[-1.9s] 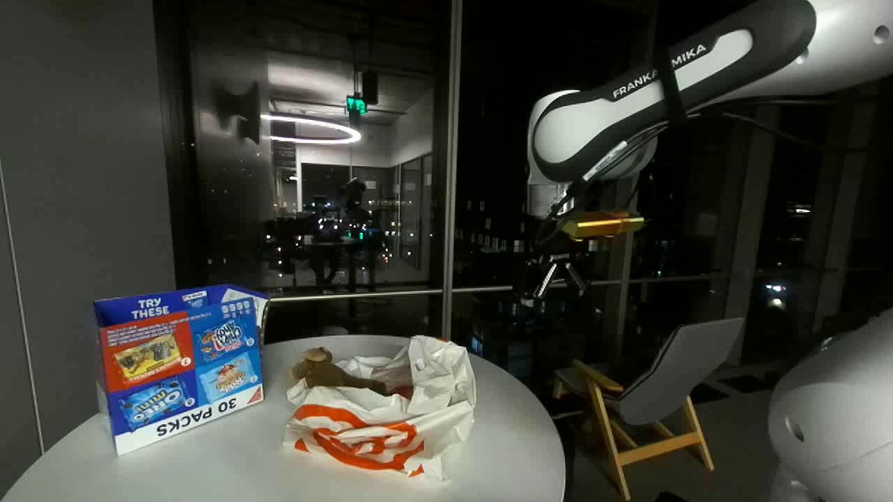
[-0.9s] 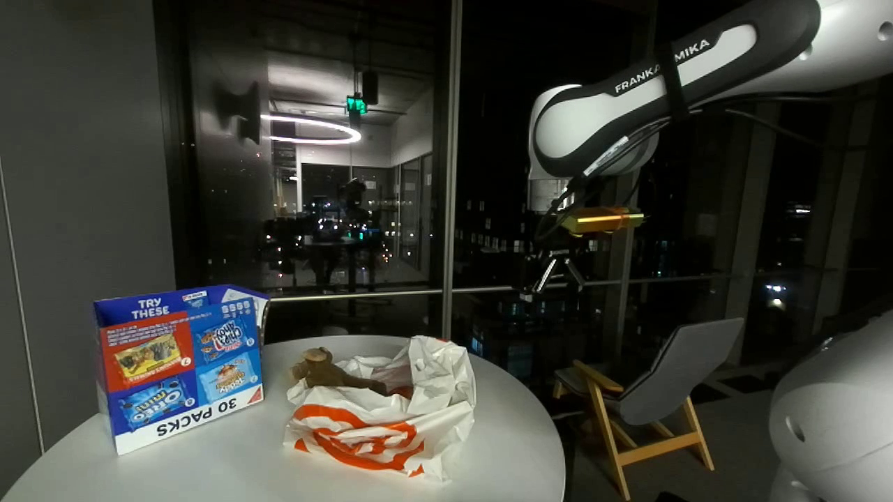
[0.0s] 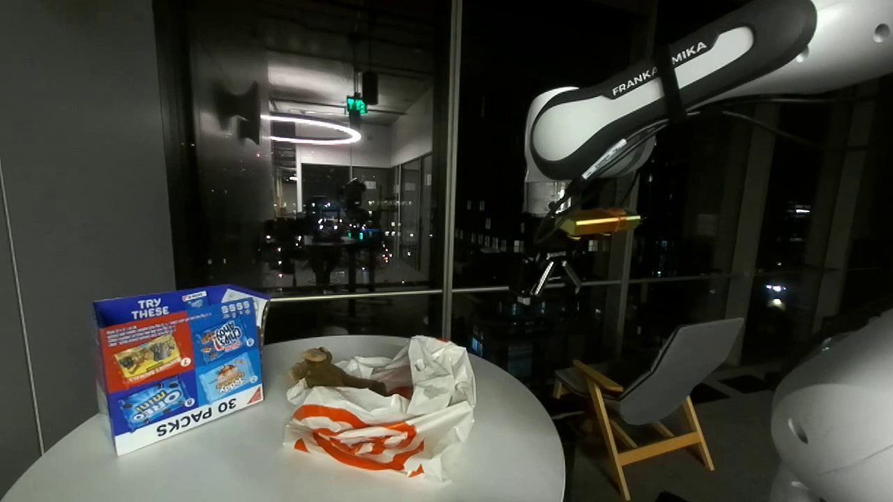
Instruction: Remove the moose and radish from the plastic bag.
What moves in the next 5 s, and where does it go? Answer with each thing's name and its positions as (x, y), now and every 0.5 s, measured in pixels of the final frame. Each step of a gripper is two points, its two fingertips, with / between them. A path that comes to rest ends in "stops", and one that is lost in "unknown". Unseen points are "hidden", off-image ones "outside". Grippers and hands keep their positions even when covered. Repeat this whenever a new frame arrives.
gripper: (567, 305)/(531, 316) (484, 314)/(453, 332) (403, 312)/(375, 336) (347, 327)/(316, 353) (332, 343)/(296, 366) (350, 357)/(314, 377) (355, 374)/(316, 391) (348, 389)/(320, 398) (345, 388)/(342, 389) (335, 354)/(331, 355) (336, 311)/(327, 312)

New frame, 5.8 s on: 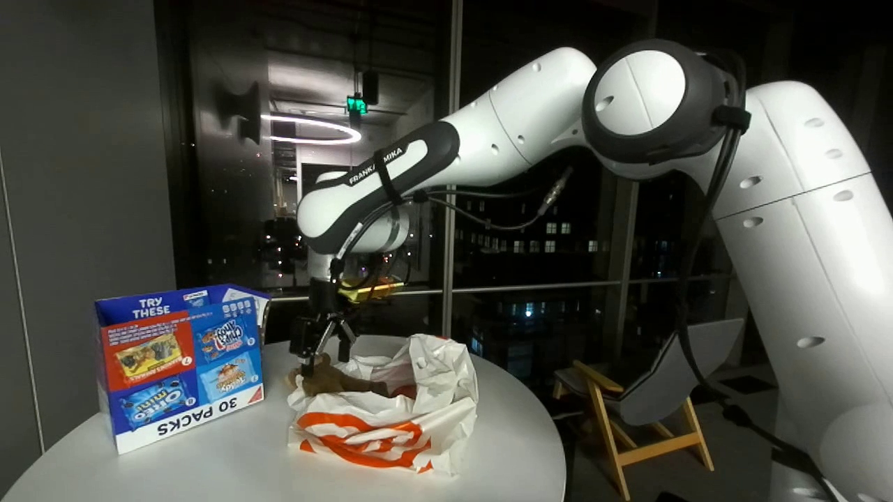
brown plush moose: (338, 386) (339, 389) (340, 386) (323, 385) (300, 385) (294, 409) (307, 468) (304, 490) (301, 492) (294, 494) (286, 497)
gripper: (343, 361)/(310, 376) (346, 374)/(320, 393) (337, 381)/(329, 385) (330, 364)/(326, 365) (293, 326)/(290, 327) (306, 391)/(303, 393) (321, 458)/(320, 459) (328, 471)/(324, 476) (323, 463)/(316, 471) (278, 350)/(260, 359) (310, 300)/(285, 308)

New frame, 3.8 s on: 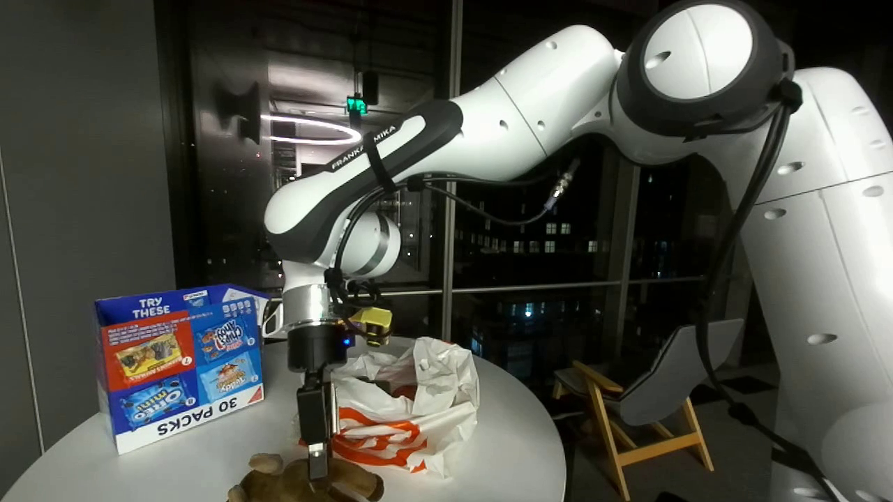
brown plush moose: (304, 491) (297, 493) (289, 496) stops
gripper: (328, 471)/(324, 476) (288, 398)/(274, 408) (292, 312)/(269, 321) (337, 297)/(309, 307) (365, 318)/(333, 331) (393, 324)/(360, 340) (393, 328)/(361, 344) (401, 351)/(367, 365) (416, 391)/(384, 404) (417, 408)/(388, 419) (407, 407)/(395, 411)

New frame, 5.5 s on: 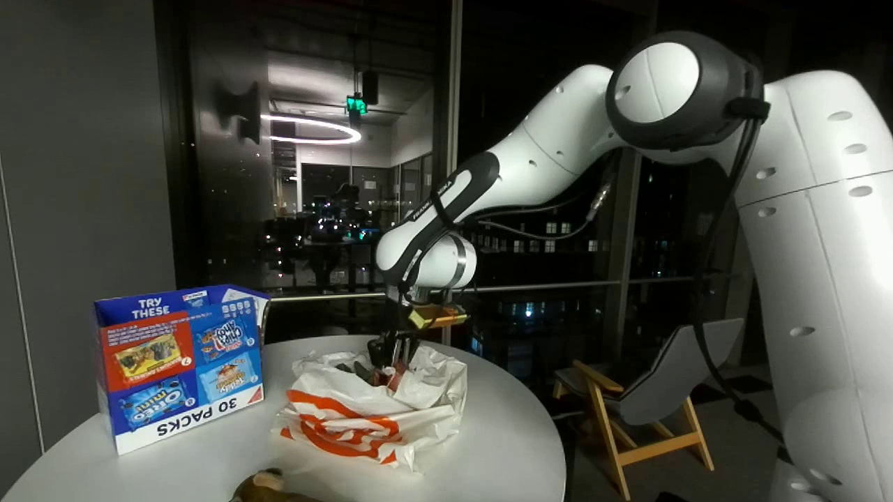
brown plush moose: (283, 498) (283, 498) (283, 498) (270, 499) (260, 501) stops
red plush radish with green leaves: (380, 385) (366, 359) (353, 370) (352, 441) (361, 493) (371, 500) stops
gripper: (390, 381)/(385, 383) (379, 350)/(375, 351) (366, 353)/(364, 354) (363, 439)/(364, 441) outside (384, 481)/(391, 494) (372, 423)/(374, 434) (363, 359)/(355, 372) (365, 360)/(357, 372) (368, 381)/(360, 394) (348, 364)/(339, 383)

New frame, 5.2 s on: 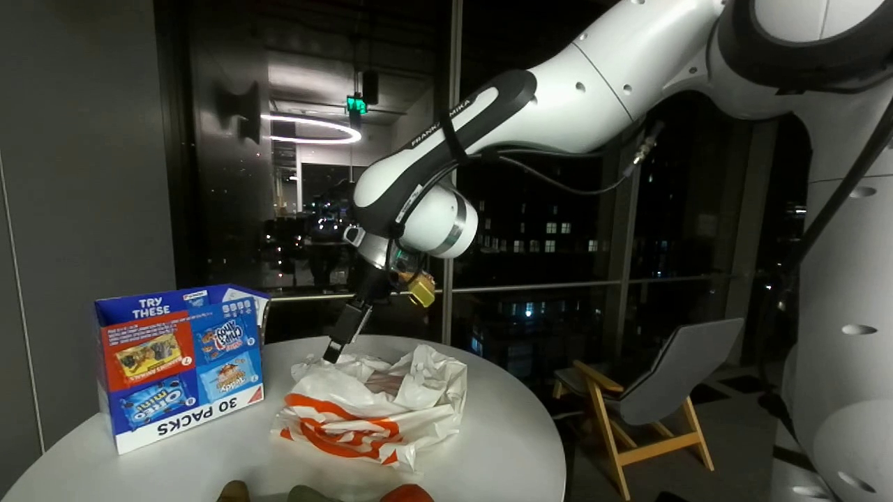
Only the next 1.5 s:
gripper: (344, 342)/(331, 361) (360, 321)/(340, 337) (359, 328)/(335, 341) (358, 329)/(333, 341)

